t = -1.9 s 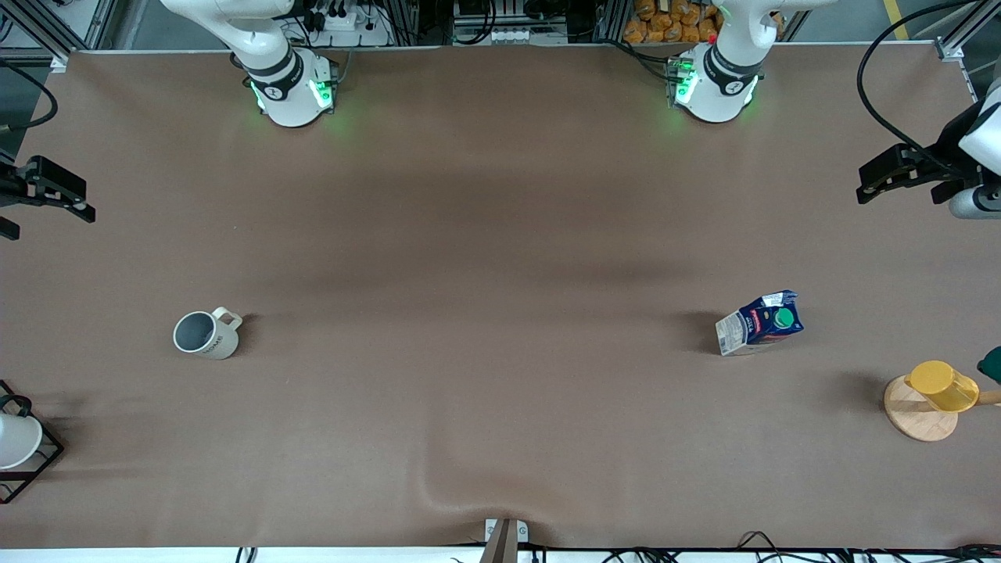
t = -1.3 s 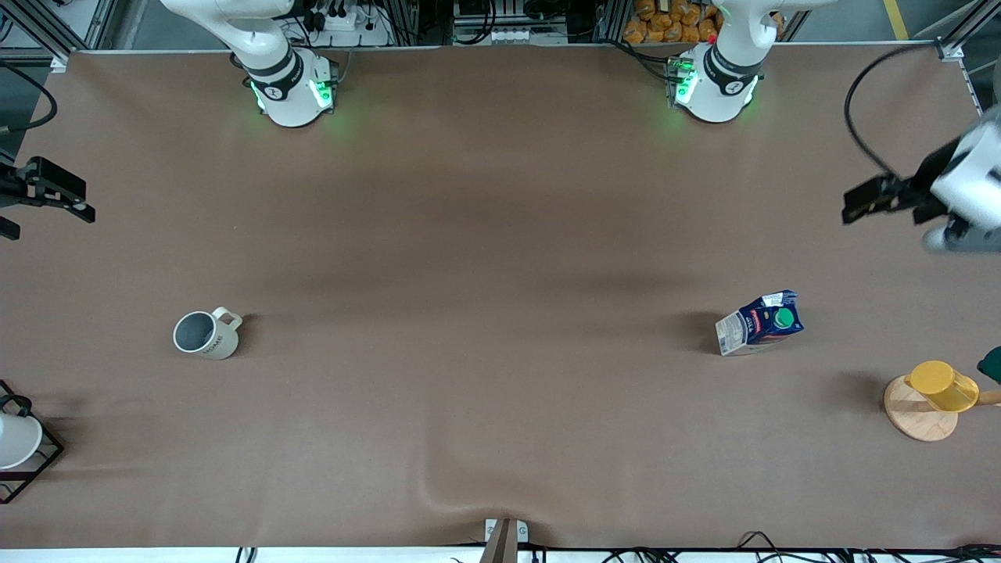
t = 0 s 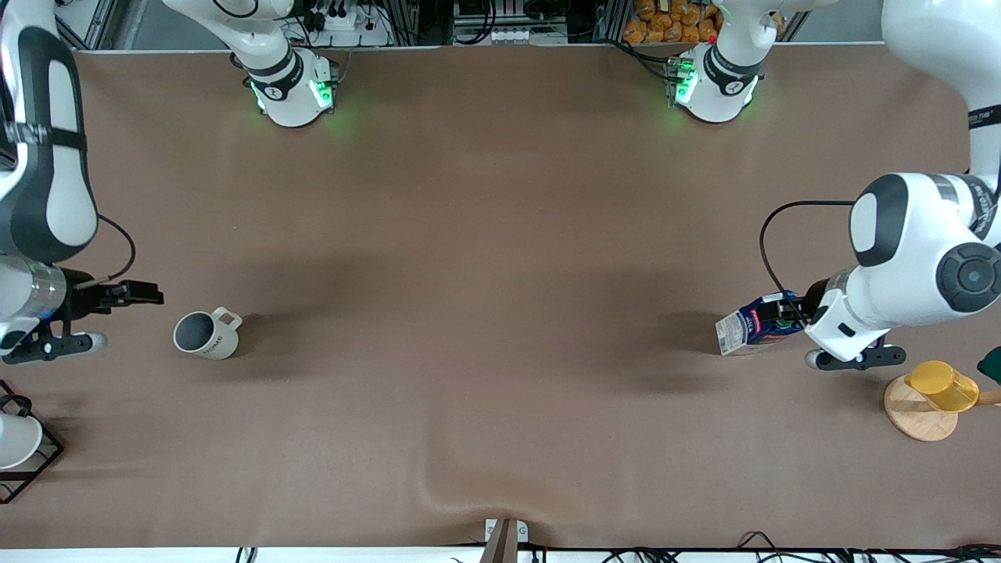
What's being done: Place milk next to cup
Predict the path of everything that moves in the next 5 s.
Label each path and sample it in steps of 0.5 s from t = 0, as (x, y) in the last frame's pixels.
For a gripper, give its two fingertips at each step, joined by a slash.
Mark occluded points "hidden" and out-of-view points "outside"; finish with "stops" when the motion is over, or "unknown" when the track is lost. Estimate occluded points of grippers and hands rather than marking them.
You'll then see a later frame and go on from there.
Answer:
white mug with grey interior: (206, 333) (206, 333) (206, 333) (210, 331) (226, 325) (269, 319) (363, 314) (443, 320) (485, 325) (498, 327) (499, 327)
blue and white milk carton: (759, 324) (759, 324) (759, 324) (759, 325) (762, 326) (756, 326) (739, 325) (729, 324) (721, 323) (713, 321) (694, 319)
robot's left gripper: (764, 318)/(814, 314) (759, 321)/(807, 316) (761, 323)/(797, 319) (765, 324)/(792, 321) (770, 325)/(789, 324) (767, 320)/(788, 318) (746, 317)/(767, 316) (737, 315)/(758, 315) (731, 314)/(752, 314) (725, 313)/(745, 313) (704, 309)/(725, 309)
robot's right gripper: (111, 308)/(160, 298) (129, 326)/(174, 317) (150, 332)/(180, 326) (176, 332)/(189, 330) (188, 329)/(190, 329) (239, 316)/(240, 316) (337, 302)/(338, 303) (427, 303)/(429, 304) (478, 308)/(479, 309) (484, 307)/(489, 312) (437, 294)/(465, 325)

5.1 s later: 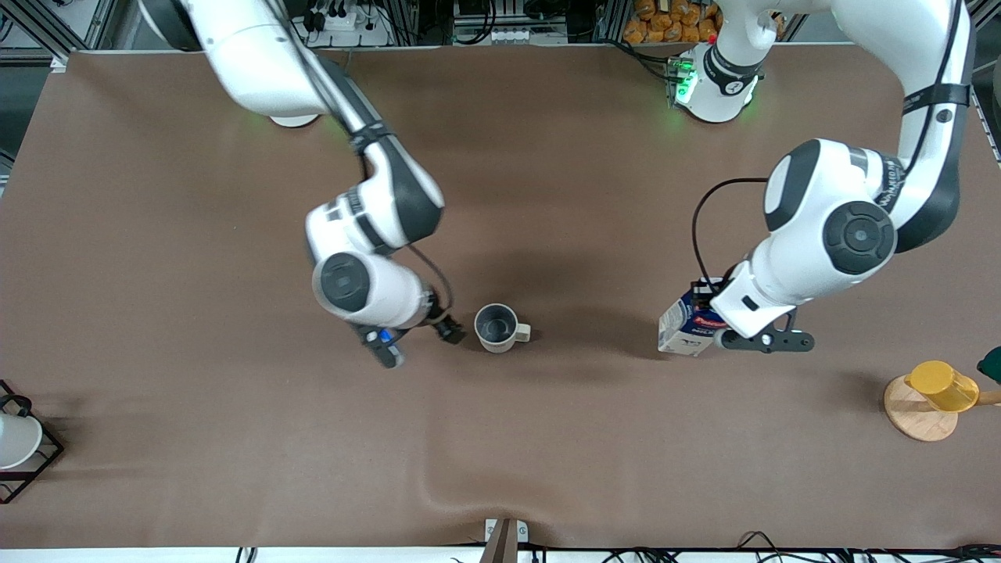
blue and white milk carton: (691, 319) (668, 311) (646, 302) (602, 281) (565, 267) (544, 267) (522, 267) (507, 269) (505, 275) stops
robot's left gripper: (701, 307)/(722, 308) (679, 299)/(700, 301) (654, 290)/(675, 291) (604, 263)/(624, 264) (549, 231)/(569, 232) (509, 218)/(529, 218) (501, 245)/(520, 244) (494, 255)/(514, 255) (495, 265)/(518, 264) (490, 267)/(519, 266) (497, 279)/(546, 275)
robot's right gripper: (428, 294)/(457, 327) (303, 304)/(344, 327) (194, 322)/(243, 329) (113, 324)/(163, 322) (85, 293)/(138, 291) (82, 257)/(135, 259) (90, 256)/(142, 258) (67, 251)/(127, 250) stops

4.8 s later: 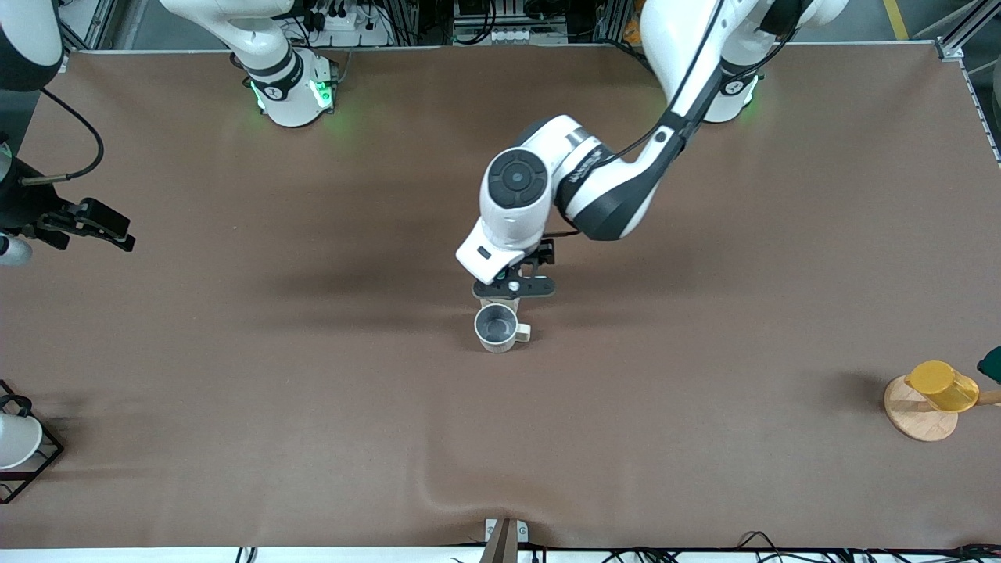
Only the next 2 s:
robot's left gripper: (484, 269)/(531, 267) (587, 302)/(644, 291) (755, 281)/(821, 274) (862, 211)/(931, 206) (860, 200)/(927, 195)

